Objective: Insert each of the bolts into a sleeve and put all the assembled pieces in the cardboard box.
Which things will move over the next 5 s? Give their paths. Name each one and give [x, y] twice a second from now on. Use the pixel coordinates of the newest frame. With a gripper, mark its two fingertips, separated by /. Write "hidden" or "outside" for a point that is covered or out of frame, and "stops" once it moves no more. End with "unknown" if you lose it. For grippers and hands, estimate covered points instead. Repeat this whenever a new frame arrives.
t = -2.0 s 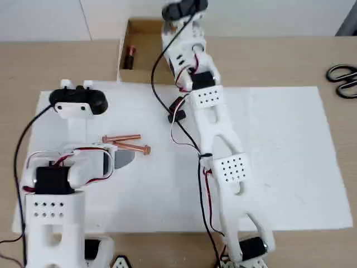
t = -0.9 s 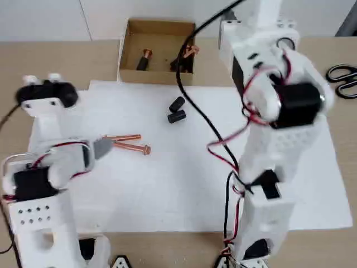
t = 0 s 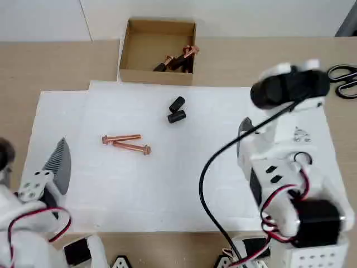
black sleeve: [177, 117] [177, 117] [177, 117] [177, 117] [177, 117] [177, 117] [177, 117] [175, 118] [173, 122] [188, 127] [207, 133]
left gripper: [8, 165]/[64, 137] [30, 165]/[81, 154] stops
right gripper: [247, 117]/[284, 109] [262, 119]/[296, 113] [238, 113]/[267, 111] [213, 107]/[239, 108] [189, 102]/[211, 105] [179, 107]/[199, 112] [169, 112]/[188, 118] [169, 115]/[182, 120] [167, 116]/[180, 122] [181, 122]/[194, 126] [199, 130]/[213, 131]

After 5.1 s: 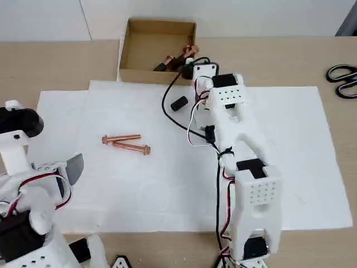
black sleeve: [210, 134] [211, 136] [212, 137] [214, 137] [220, 127] [231, 117] [238, 121] [238, 125] stops
copper bolt: [121, 138] [121, 138] [121, 138] [121, 138] [121, 138] [121, 138] [121, 138] [121, 138] [119, 138] [113, 138] [110, 138]
copper bolt: [132, 147] [132, 147] [132, 147] [132, 147] [132, 147] [132, 147] [132, 147] [132, 147] [129, 152] [121, 163] [100, 179]
left gripper: [32, 163]/[82, 154] [32, 163]/[82, 154] [32, 163]/[82, 154] [32, 163]/[82, 154] [35, 163]/[83, 153] [62, 152]/[105, 139] [98, 137]/[135, 122] [104, 149]/[133, 130] [106, 152]/[128, 135] [105, 146]/[117, 137] [104, 142]/[113, 138]
right gripper: [203, 132]/[216, 132] [204, 134]/[217, 134] [204, 135]/[218, 135] [206, 135]/[220, 135] [213, 125]/[227, 125] [223, 115]/[238, 114] [230, 119]/[245, 119] [230, 123]/[244, 122] stops

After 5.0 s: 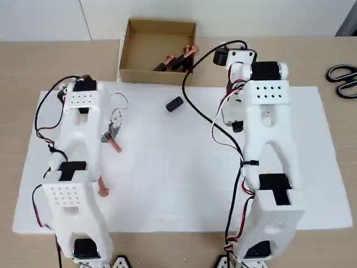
black sleeve: [238, 126] [237, 129] [237, 131] [237, 131] [237, 131] [237, 131] [237, 131] hidden [242, 128] hidden [191, 144]
copper bolt: [110, 138] [119, 141] [128, 143] [130, 143] [131, 143] [132, 144] [131, 129] [120, 102] [123, 101] [131, 105] [136, 108]
left gripper: [104, 142]/[113, 138] [115, 140]/[123, 140] [125, 138]/[134, 141] [127, 138]/[136, 142] [128, 138]/[137, 142] [130, 138]/[139, 142] [129, 121]/[138, 124] [116, 92]/[127, 93] [118, 97]/[129, 97] [126, 101]/[137, 99] [131, 101]/[142, 98]
right gripper: [230, 125]/[244, 123] [230, 127]/[244, 126] [229, 130]/[244, 129] [229, 130]/[244, 129] [229, 130]/[244, 129] [229, 130]/[244, 129] [229, 130]/[244, 129] [242, 112]/[257, 111] [236, 126]/[251, 122] [196, 137]/[211, 130] [184, 144]/[198, 137]

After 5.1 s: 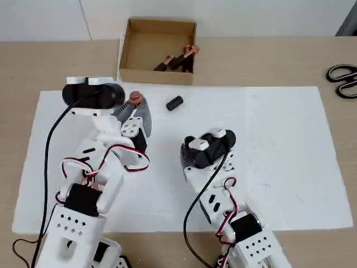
black sleeve: [191, 144] [174, 154] [174, 154] [174, 154] [174, 154] [174, 154] [174, 154] [174, 154] [174, 154] hidden hidden
copper bolt: [137, 108] [161, 122] [167, 129] [167, 131] [168, 137] [170, 144] [172, 147] [173, 151] [173, 152] [189, 143] hidden
left gripper: [132, 101]/[143, 98] [151, 112]/[162, 109] [157, 118]/[168, 116] [158, 121]/[170, 119] [160, 130]/[171, 130] [163, 140]/[175, 141] [165, 145]/[182, 154] [162, 149]/[181, 162] [143, 146]/[174, 159] [76, 147]/[114, 148] [65, 152]/[101, 151]
right gripper: [183, 145]/[197, 139] [166, 156]/[180, 148] [167, 156]/[181, 148] [167, 156]/[181, 148] [167, 156]/[181, 148] [167, 156]/[181, 148] [168, 156]/[182, 148] [168, 156]/[182, 148] [167, 156]/[181, 148] [183, 147]/[197, 140] [181, 66]/[194, 60]

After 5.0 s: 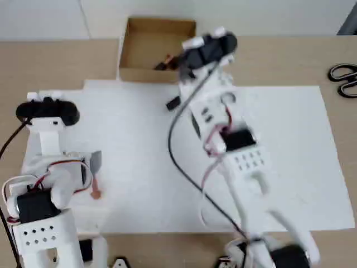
left gripper: [65, 152]/[101, 151] [66, 157]/[103, 156] stops
right gripper: [181, 66]/[194, 60] [169, 46]/[182, 42] [170, 49]/[186, 44] [172, 42]/[194, 37] [175, 43]/[198, 40] [175, 63]/[197, 62] [179, 66]/[201, 67] [186, 68]/[208, 70] [178, 80]/[199, 86] [163, 93]/[183, 101] [165, 101]/[183, 108]

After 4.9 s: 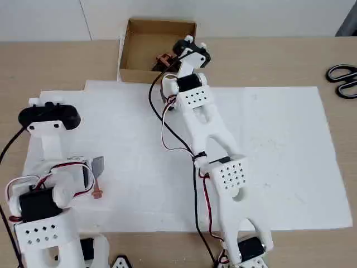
black sleeve: [175, 104] [175, 104] [177, 100] hidden [220, 111] [220, 125] [221, 140] [222, 140] [222, 140] [225, 130] [227, 124]
left gripper: [67, 157]/[104, 156] [67, 157]/[104, 156] [67, 157]/[104, 156] [67, 157]/[104, 156] [67, 157]/[104, 156] [67, 157]/[104, 156] [67, 157]/[104, 156] [67, 157]/[104, 156] [67, 157]/[104, 156] [68, 162]/[105, 159] [78, 175]/[101, 174]
right gripper: [164, 101]/[183, 109] [168, 101]/[181, 107] [170, 95]/[182, 100] [207, 73]/[221, 73] [212, 108]/[226, 108] [213, 124]/[227, 123] [214, 140]/[228, 138] [214, 140]/[228, 138] [215, 140]/[229, 138] [217, 129]/[232, 128] [219, 122]/[233, 121]

